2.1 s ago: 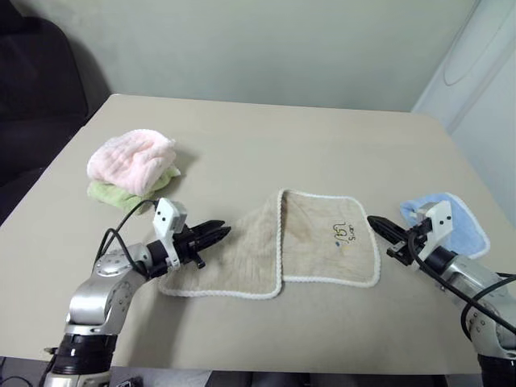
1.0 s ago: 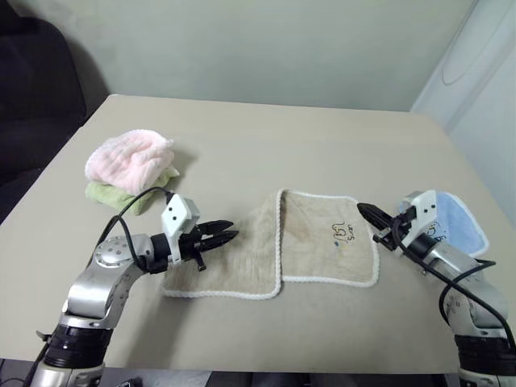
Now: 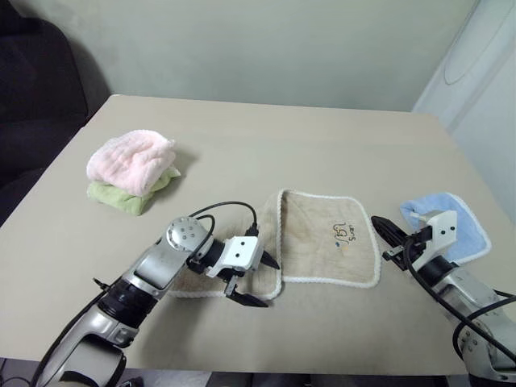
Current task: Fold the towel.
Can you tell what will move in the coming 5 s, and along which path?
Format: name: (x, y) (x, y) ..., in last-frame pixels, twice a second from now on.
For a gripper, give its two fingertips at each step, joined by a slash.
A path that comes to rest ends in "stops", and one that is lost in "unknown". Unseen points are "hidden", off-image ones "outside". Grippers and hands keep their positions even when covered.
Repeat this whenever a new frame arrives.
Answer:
left gripper: (280, 268)/(268, 306) (277, 273)/(265, 310) (270, 288)/(268, 293) (267, 254)/(269, 261) (263, 249)/(266, 258) (265, 256)/(267, 269) (266, 269)/(266, 285) (268, 279)/(268, 296) (268, 281)/(268, 294) (260, 266)/(262, 275) (248, 239)/(254, 245)
right gripper: (371, 218)/(374, 216) (371, 217)/(374, 215) (371, 214)/(374, 213) (358, 216)/(362, 214) (351, 214)/(359, 211) (346, 214)/(360, 208) (345, 212)/(362, 204) (344, 213)/(361, 206) stops

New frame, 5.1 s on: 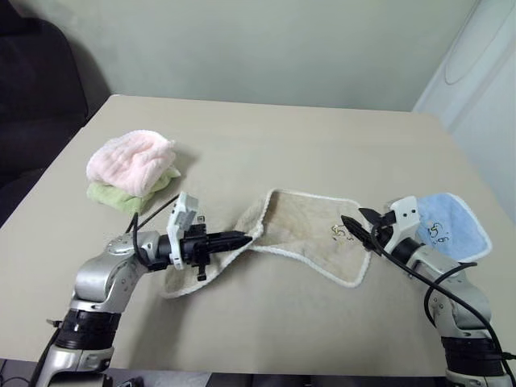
beige towel with white trim: (275, 237) (271, 234) (266, 232) (249, 230) (237, 229) (241, 232) (246, 233) (247, 233) (247, 233) (273, 191) (296, 161)
left gripper: (246, 233)/(252, 239) (233, 215)/(239, 218) (220, 203)/(223, 206) (189, 182)/(191, 185) (170, 171)/(172, 174) (185, 181)/(187, 183) (194, 185)/(196, 187) (194, 185)/(196, 188) (194, 186)/(196, 188) (195, 138)/(197, 140) (200, 108)/(202, 111)
right gripper: (341, 215)/(359, 209) (338, 215)/(355, 208) (328, 215)/(345, 206) (307, 248)/(321, 235) (310, 258)/(325, 243) (324, 236)/(343, 223) (332, 212)/(353, 205) (335, 214)/(350, 209) (339, 216)/(347, 213) (381, 174)/(385, 172) (407, 153)/(411, 150)

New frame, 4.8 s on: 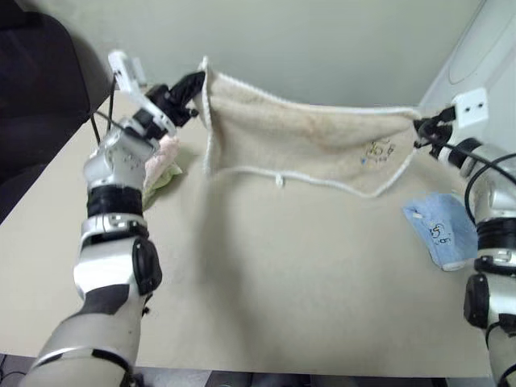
beige towel with white trim: (297, 135) (295, 202) (293, 235) (303, 221) (305, 146) (314, 205) (312, 235) (311, 239) stops
left gripper: (203, 71)/(205, 74) (195, 163)/(197, 165) (199, 231)/(206, 234) (189, 183)/(193, 185) (192, 83)/(194, 86) (197, 168)/(201, 170) (209, 232)/(214, 237) (210, 244)/(216, 258) (204, 237)/(209, 251) (204, 240)/(210, 253) (204, 243)/(210, 256)
right gripper: (414, 123)/(417, 120) (397, 198)/(403, 195) (386, 258)/(395, 255) (410, 222)/(418, 219) (428, 131)/(435, 128) (425, 213)/(434, 209) (414, 236)/(422, 232) (409, 237)/(417, 234) (404, 238)/(412, 235) (398, 238)/(406, 235) (395, 239)/(403, 235)

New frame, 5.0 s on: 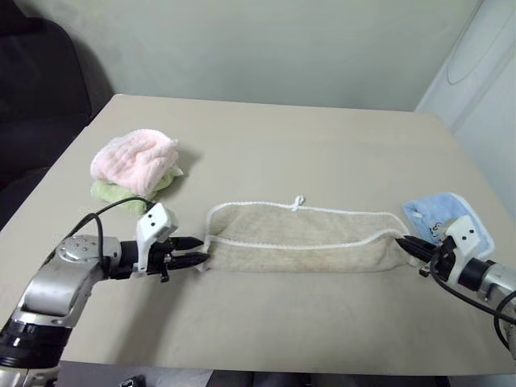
beige towel with white trim: (307, 239) (305, 239) (305, 239) (309, 210) (316, 162) (321, 167) (308, 236) (309, 238) (316, 234) stops
left gripper: (204, 243)/(210, 256) (187, 237)/(194, 250) (194, 240)/(200, 252) (195, 196)/(202, 204) (196, 121)/(202, 125) (182, 135)/(188, 139) (169, 213)/(176, 217) (178, 220)/(184, 224) (202, 196)/(206, 199) (214, 197)/(218, 201) (209, 185)/(225, 200)
right gripper: (395, 239)/(403, 235) (395, 239)/(403, 235) (393, 239)/(401, 236) (410, 196)/(418, 193) (438, 125)/(446, 120) (450, 149)/(459, 144) (430, 251)/(440, 247) (424, 239)/(434, 236) (419, 233)/(427, 229) (415, 238)/(422, 235) (409, 247)/(425, 237)

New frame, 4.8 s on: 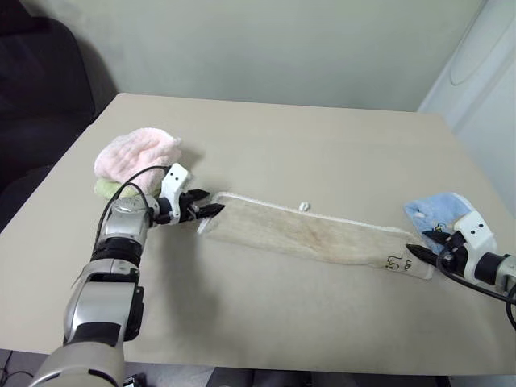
beige towel with white trim: (316, 236) (316, 236) (316, 236) (316, 236) (316, 236) (325, 236) (318, 238) (296, 235) (289, 235) stops
left gripper: (210, 193)/(225, 206) (207, 173)/(225, 189) (228, 172)/(246, 192) (249, 182)/(266, 203) (253, 185)/(271, 205) (254, 186)/(273, 206) (259, 187)/(278, 207) (264, 185)/(284, 205) (260, 185)/(279, 203) stops
right gripper: (406, 244)/(422, 232) (413, 252)/(429, 245) (411, 259)/(421, 264) (404, 255)/(412, 274) (402, 253)/(410, 273) (419, 248)/(423, 261) (404, 234)/(408, 240) (328, 233)/(332, 236) (308, 242)/(314, 243) (312, 227)/(326, 219) (322, 229)/(328, 225)

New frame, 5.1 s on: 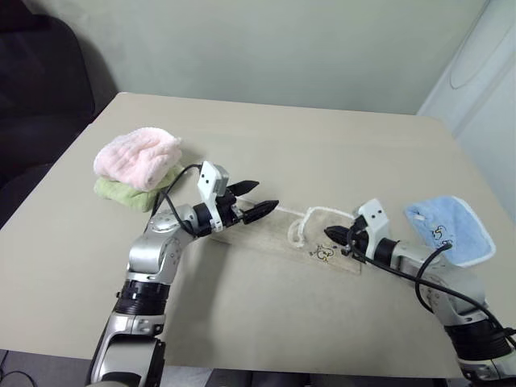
beige towel with white trim: (289, 235) (289, 235) (289, 235) (289, 235) (291, 235) (293, 235) (295, 235) (308, 230) (323, 229) (333, 237) (333, 239)
left gripper: (260, 182)/(279, 202) (246, 189)/(266, 205) (217, 207)/(224, 211) (217, 214)/(211, 223) (225, 213)/(210, 232) (227, 214)/(216, 231) (231, 217)/(227, 225) (265, 184)/(264, 189) (338, 203)/(340, 206) (366, 234)/(367, 237) (370, 228)/(389, 245)
right gripper: (324, 231)/(328, 227) (319, 235)/(323, 232) (320, 198)/(323, 194) (316, 188)/(320, 184) (320, 185)/(323, 182) (323, 183)/(326, 181) (323, 183)/(327, 180) (339, 175)/(342, 172) (368, 169)/(372, 167) (389, 167)/(394, 165) (391, 168)/(396, 166)

